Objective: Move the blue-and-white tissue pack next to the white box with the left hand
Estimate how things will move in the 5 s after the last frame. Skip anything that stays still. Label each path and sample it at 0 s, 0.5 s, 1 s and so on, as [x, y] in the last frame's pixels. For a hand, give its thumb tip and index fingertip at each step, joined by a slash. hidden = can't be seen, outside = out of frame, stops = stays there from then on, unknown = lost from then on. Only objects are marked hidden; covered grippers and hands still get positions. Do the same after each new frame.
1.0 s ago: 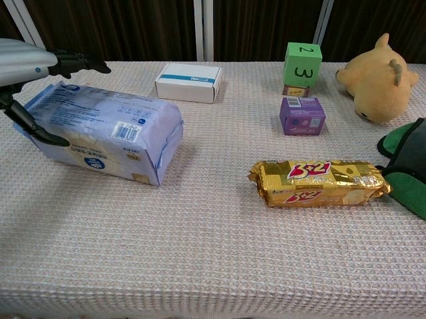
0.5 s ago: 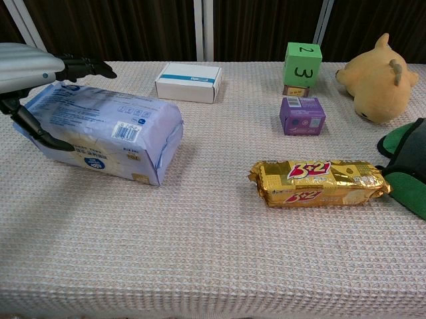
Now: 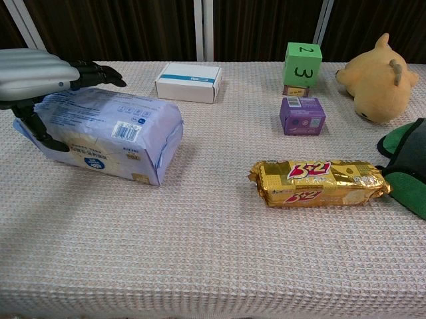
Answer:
blue-and-white tissue pack: [103, 132] [98, 128] [80, 158] [82, 139] [98, 124] [112, 117] [112, 119] [112, 120] [101, 123] [72, 165] [92, 145]
left robot hand: [69, 150]/[126, 85] [78, 140]/[113, 92] [47, 165]/[93, 117] [55, 140]/[102, 94] [73, 114]/[121, 54] [76, 106]/[128, 38] [82, 130]/[137, 74] [90, 136]/[140, 84] [80, 135]/[122, 85] [38, 170]/[101, 126] [66, 148]/[120, 102]

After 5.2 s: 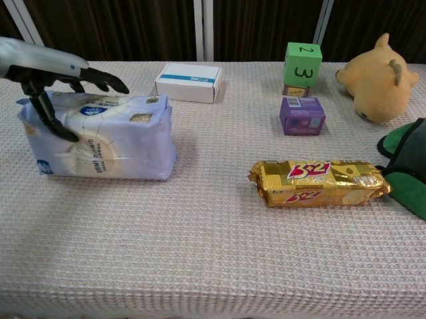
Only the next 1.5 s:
blue-and-white tissue pack: [100, 136] [124, 112] [124, 100] [124, 100]
left robot hand: [78, 140]/[128, 92] [111, 102]/[142, 49] [99, 50]/[123, 0] outside

